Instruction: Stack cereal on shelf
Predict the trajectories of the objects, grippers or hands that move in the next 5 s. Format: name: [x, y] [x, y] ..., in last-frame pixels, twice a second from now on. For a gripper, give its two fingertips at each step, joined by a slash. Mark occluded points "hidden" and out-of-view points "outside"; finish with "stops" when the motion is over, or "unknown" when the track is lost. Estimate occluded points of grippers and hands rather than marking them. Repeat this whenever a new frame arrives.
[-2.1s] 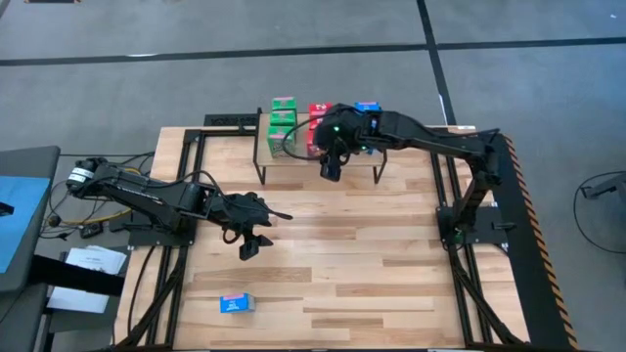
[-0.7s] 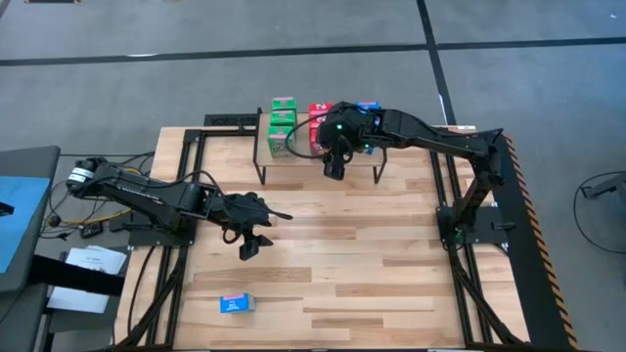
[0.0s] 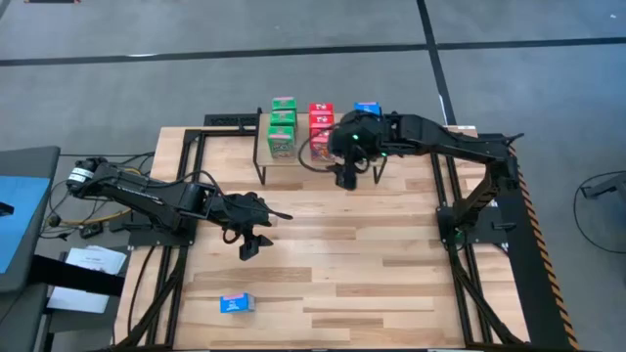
robot's left gripper: [272, 226]/[273, 243] [272, 226]/[273, 243] [272, 226]/[273, 243] [272, 226]/[273, 243] [272, 227]/[274, 243] [271, 228]/[273, 245] [258, 264]/[257, 280] [247, 288]/[243, 306] [234, 290]/[230, 310] [233, 294]/[231, 315] [230, 290]/[230, 310]
robot's right gripper: [324, 167]/[328, 148] [335, 197]/[338, 176] [346, 213]/[350, 192] [348, 220]/[352, 199] stops

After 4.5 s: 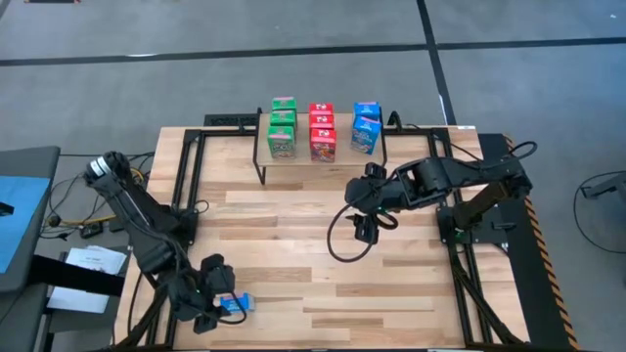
blue cereal box: [238, 303] [238, 303] [238, 303] [238, 301] [239, 299] [248, 294] [272, 274] [305, 253] [323, 235] [328, 225] [329, 224]
robot's left gripper: [233, 294]/[231, 315] [230, 290]/[230, 310] [228, 292]/[229, 313] [231, 290]/[232, 311] [232, 293]/[232, 307] [240, 287]/[240, 300] [267, 271]/[264, 284] [294, 244]/[293, 258] [316, 229]/[316, 244] [321, 216]/[323, 230] [324, 220]/[325, 235]
robot's right gripper: [346, 218]/[351, 197] [347, 218]/[351, 197] [347, 218]/[351, 197] [347, 218]/[351, 198] [347, 218]/[352, 198] [349, 225]/[352, 205] [351, 228]/[354, 205] [342, 236]/[342, 211] [335, 236]/[333, 210] stops

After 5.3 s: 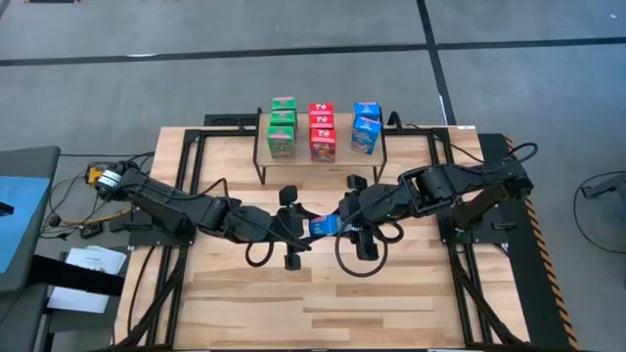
blue cereal box: [330, 225] [329, 225] [341, 210] [356, 191] [367, 181] [376, 176] [374, 168] [364, 157] [360, 152] stops
robot's left gripper: [325, 220]/[326, 235] [325, 219]/[326, 239] [323, 213]/[325, 241] [304, 208]/[305, 236] [299, 207]/[301, 235] stops
robot's right gripper: [332, 233]/[331, 214] [332, 232]/[331, 215] [334, 231]/[333, 214] [353, 218]/[352, 201] [386, 181]/[388, 164] [387, 185]/[391, 170] [377, 173]/[384, 161] [364, 164]/[372, 153] [360, 158]/[368, 148] stops

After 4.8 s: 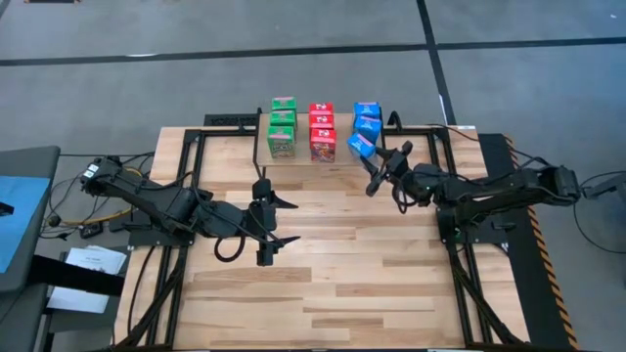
robot's right gripper: [360, 156]/[369, 146] [360, 156]/[372, 144] [364, 157]/[377, 146] [368, 155]/[380, 145] [368, 159]/[380, 148] [370, 160]/[383, 149] [375, 161]/[388, 151] [370, 173]/[381, 162] [364, 178]/[373, 166] [363, 174]/[372, 163] [364, 171]/[374, 160]

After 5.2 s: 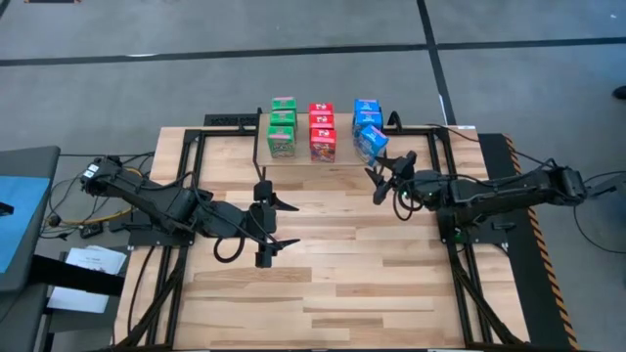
robot's left gripper: [299, 210]/[300, 238] [299, 210]/[300, 238] [299, 210]/[300, 238] [299, 210]/[300, 238] [299, 210]/[300, 238] [299, 210]/[300, 238] [299, 210]/[300, 238] [299, 210]/[300, 238] [288, 208]/[288, 236] [283, 208]/[283, 237] [284, 208]/[283, 237]
robot's right gripper: [365, 168]/[375, 158] [365, 168]/[376, 157] [367, 163]/[379, 153] [365, 170]/[376, 159] [372, 164]/[384, 155] [373, 157]/[386, 148] [371, 158]/[382, 149] [371, 154]/[383, 145] [370, 164]/[380, 153] [371, 173]/[379, 160] [365, 171]/[373, 158]

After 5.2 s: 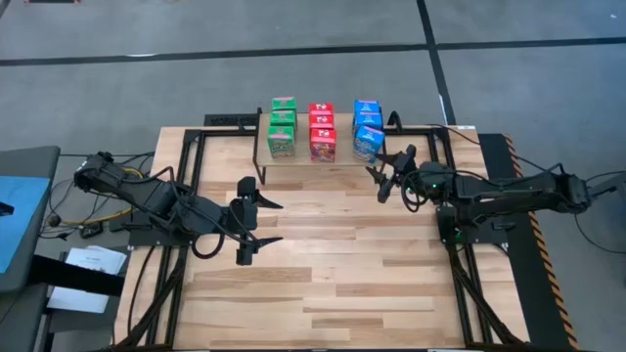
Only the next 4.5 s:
robot's left gripper: [284, 208]/[283, 237] [284, 208]/[283, 237] [284, 208]/[283, 237] [277, 211]/[277, 238] [270, 218]/[268, 243] [254, 228]/[247, 252] [245, 229]/[237, 251] [243, 228]/[234, 250] [242, 227]/[235, 250] [243, 220]/[238, 243]
robot's right gripper: [365, 167]/[374, 155] [368, 161]/[378, 149] [368, 160]/[378, 149] [369, 176]/[376, 163] [390, 190]/[393, 173] [400, 202]/[400, 185] [403, 208]/[402, 192] [399, 211]/[398, 196] [393, 217]/[392, 202] [391, 220]/[391, 204]

